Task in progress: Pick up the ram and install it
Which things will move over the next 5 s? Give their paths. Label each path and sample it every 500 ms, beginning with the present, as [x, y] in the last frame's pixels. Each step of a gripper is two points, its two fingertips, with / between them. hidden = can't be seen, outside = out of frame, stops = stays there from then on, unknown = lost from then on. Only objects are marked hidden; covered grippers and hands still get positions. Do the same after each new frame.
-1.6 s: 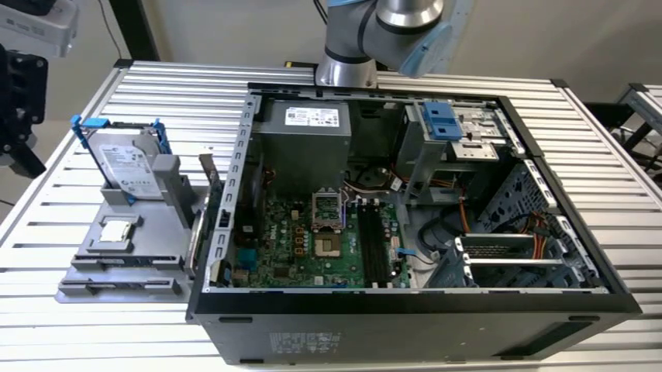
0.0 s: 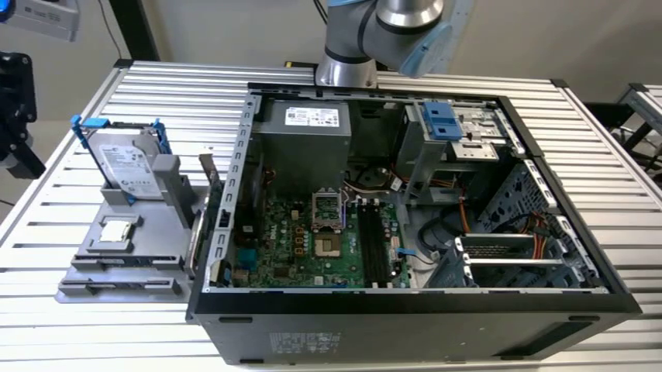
gripper: [35, 174]/[35, 174] [35, 174]/[35, 174] [35, 174]/[35, 174] [35, 175]/[35, 175] [35, 175]/[35, 175] [35, 175]/[35, 175] [35, 175]/[35, 175] [45, 144]/[11, 196] [48, 134]/[3, 203] stops

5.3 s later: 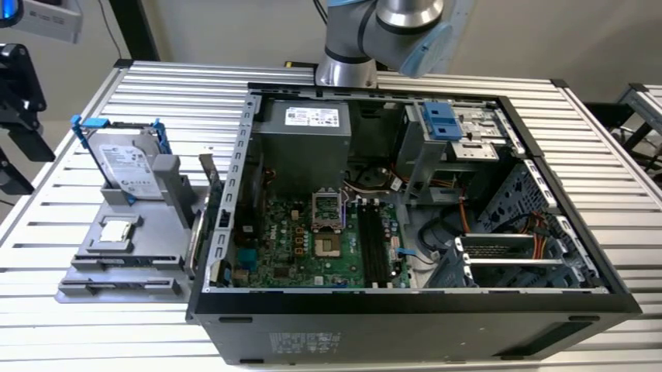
gripper: [50, 135]/[5, 204] [54, 134]/[11, 203] [56, 137]/[15, 206] [61, 142]/[21, 210] [64, 147]/[25, 215] [67, 152]/[30, 220] [70, 156]/[33, 223] [72, 160]/[36, 227] [73, 164]/[38, 231] [75, 168]/[40, 234] [76, 170]/[42, 236]

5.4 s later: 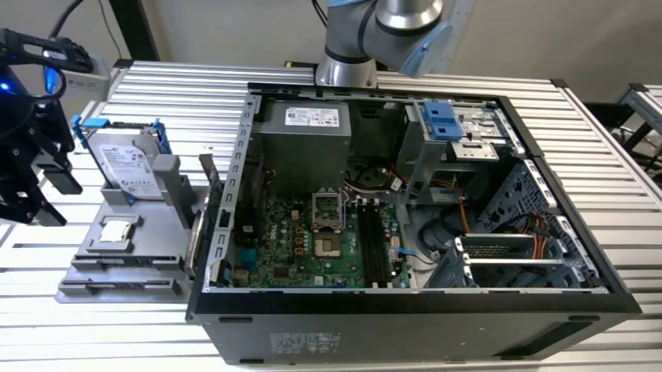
gripper: [77, 170]/[42, 237] [78, 174]/[45, 240] [81, 178]/[47, 244] [82, 182]/[49, 247] [84, 186]/[52, 251] [86, 189]/[54, 254] [88, 192]/[56, 257] [89, 196]/[58, 261] [90, 200]/[60, 264] [92, 203]/[61, 268] [93, 207]/[63, 272]

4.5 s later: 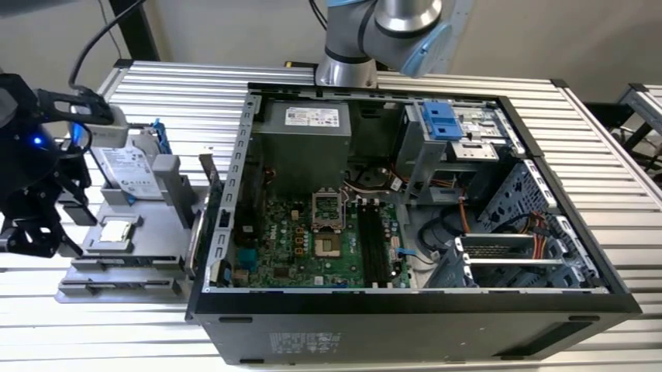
gripper: [92, 203]/[61, 268] [93, 207]/[63, 272] [94, 211]/[64, 276] [95, 214]/[66, 279] [97, 217]/[69, 282] [100, 220]/[72, 285] [102, 223]/[74, 287] [104, 226]/[77, 289] [106, 229]/[79, 292] [107, 232]/[81, 295] [108, 236]/[83, 298]

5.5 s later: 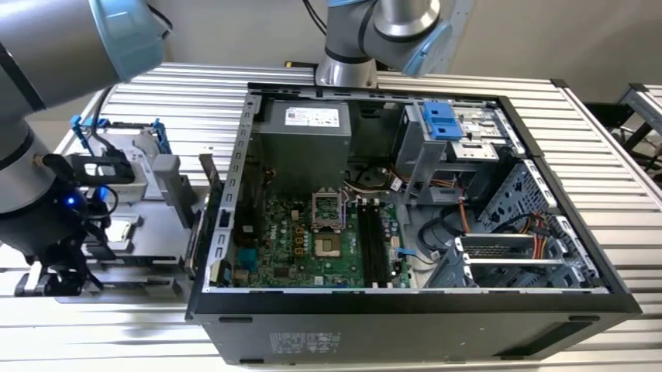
gripper: [110, 239]/[85, 302] [111, 243]/[86, 305] [113, 245]/[89, 307] [115, 248]/[91, 309] stops

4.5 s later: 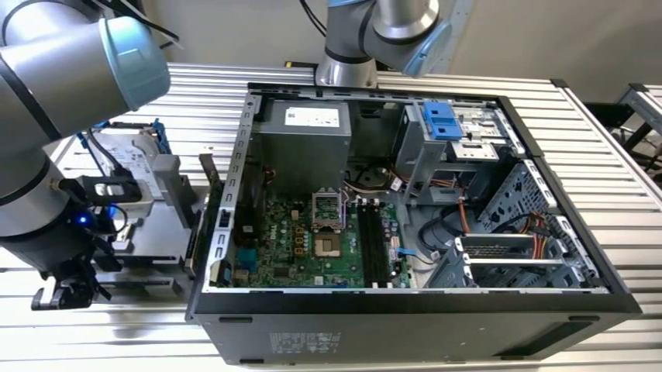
gripper: [116, 251]/[94, 312] [117, 252]/[95, 313] [117, 252]/[95, 313] [117, 252]/[95, 313] [112, 277]/[107, 291] [111, 284]/[111, 284] stops

